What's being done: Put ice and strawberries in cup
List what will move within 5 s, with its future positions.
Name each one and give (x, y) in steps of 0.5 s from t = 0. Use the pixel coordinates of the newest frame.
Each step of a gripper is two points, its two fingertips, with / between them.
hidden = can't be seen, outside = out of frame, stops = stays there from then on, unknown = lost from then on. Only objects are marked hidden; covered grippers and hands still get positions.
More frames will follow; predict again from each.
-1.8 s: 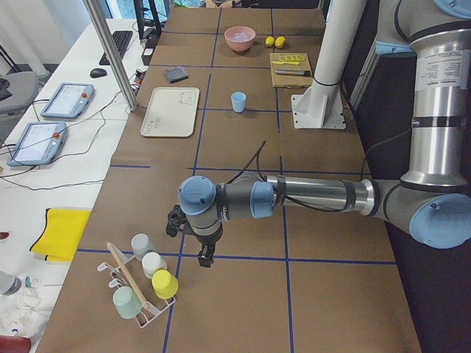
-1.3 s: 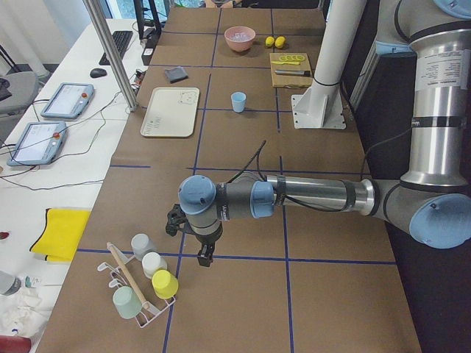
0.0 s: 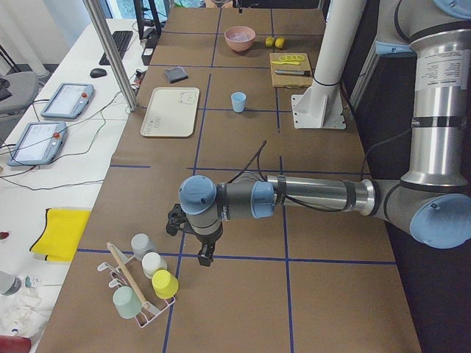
clear ice cube: (245, 36) (245, 36) (245, 36) (245, 36) (245, 36) (244, 34) (241, 27) (238, 21) (235, 28) (232, 35) (231, 45)
robot's right gripper: (240, 10)/(234, 5) (241, 22)/(236, 17) (242, 28)/(237, 22) (244, 31)/(239, 26) (246, 35)/(241, 29) (245, 35)/(242, 32) (244, 32)/(243, 31) (238, 20)/(238, 18) (234, 12)/(234, 10) (229, 25)/(229, 23) (231, 45)/(231, 44)

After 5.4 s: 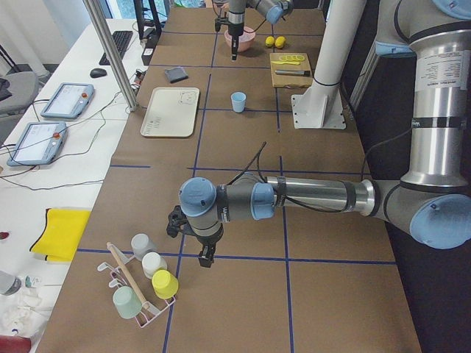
clear ice cube: (234, 60) (235, 75) (237, 88) (238, 94) hidden hidden hidden hidden hidden hidden hidden
robot's right gripper: (234, 58)/(234, 56) (235, 78)/(236, 75) (238, 92)/(238, 89) (238, 94)/(239, 89) (238, 94)/(239, 84) (232, 87)/(233, 76) (227, 66)/(225, 57) (225, 48)/(221, 41) (231, 29)/(226, 23) (239, 24)/(234, 17) (239, 27)/(235, 20)

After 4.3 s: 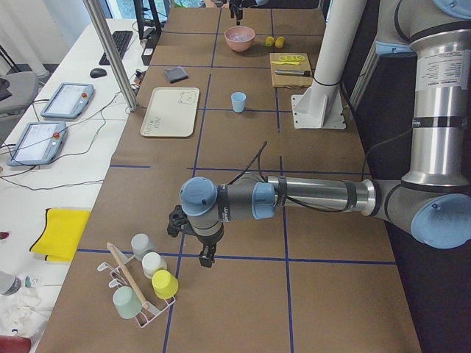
clear ice cube: (238, 37) (238, 37) (238, 37) (238, 37) (238, 37) (238, 37) (238, 37) (237, 35) (237, 34) (236, 29) (236, 22)
robot's right gripper: (237, 24)/(232, 18) (239, 25)/(235, 18) (238, 31)/(234, 24) (237, 34)/(234, 27) (238, 35)/(235, 29) (238, 36)/(236, 31) (238, 36)/(236, 31) (238, 36)/(236, 32) (237, 35)/(236, 33) (235, 28)/(234, 26) (236, 18)/(235, 16)

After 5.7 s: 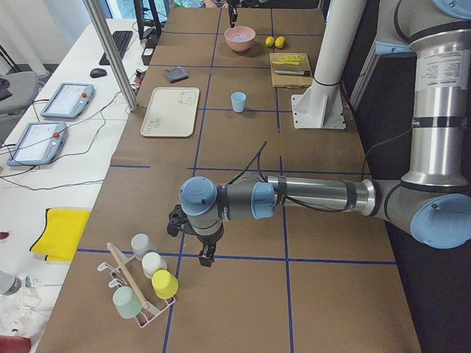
clear ice cube: (233, 27) (235, 45) (237, 63) (238, 77) (239, 89) hidden hidden hidden hidden hidden hidden
robot's right gripper: (233, 30)/(232, 27) (235, 50)/(234, 48) (237, 65)/(237, 62) (237, 78)/(237, 75) (240, 89)/(240, 86) (241, 93)/(241, 89) (240, 94)/(240, 88) (239, 94)/(238, 83) (230, 84)/(230, 73) (225, 62)/(223, 52) (228, 41)/(224, 32)

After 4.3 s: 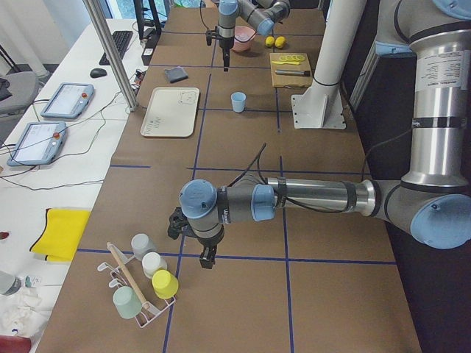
robot's right gripper: (226, 71)/(225, 61) (226, 49)/(223, 40) (232, 29)/(227, 21) (236, 25)/(232, 18) (237, 32)/(233, 24) (238, 36)/(235, 28) (241, 37)/(238, 30) (243, 39)/(240, 33) (242, 40)/(240, 34) (242, 39)/(241, 37) (239, 34)/(238, 32)

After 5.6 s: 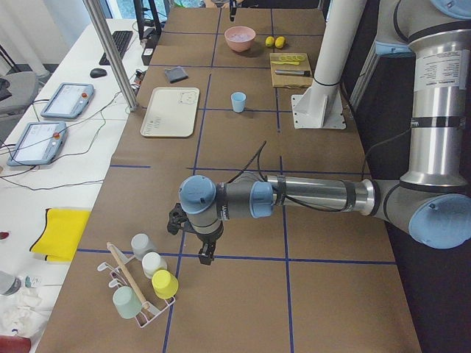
clear ice cube: (232, 21) (231, 38) (231, 54) (232, 70) (233, 86) hidden hidden hidden hidden hidden hidden
robot's left gripper: (211, 258)/(219, 231) (211, 258)/(219, 231) (211, 258)/(219, 231) (212, 258)/(220, 232) (212, 258)/(220, 232) (212, 259)/(220, 232) (210, 256)/(219, 230) (200, 244)/(210, 220) (185, 232)/(198, 209) (182, 227)/(196, 205) (184, 213)/(198, 192)
robot's right gripper: (231, 20)/(230, 18) (230, 34)/(230, 32) (229, 56)/(229, 54) (229, 77)/(229, 75) (235, 90)/(235, 87) (236, 93)/(237, 87) (232, 86)/(233, 75) (219, 56)/(218, 47) (211, 25)/(208, 18) (220, 4)/outside outside

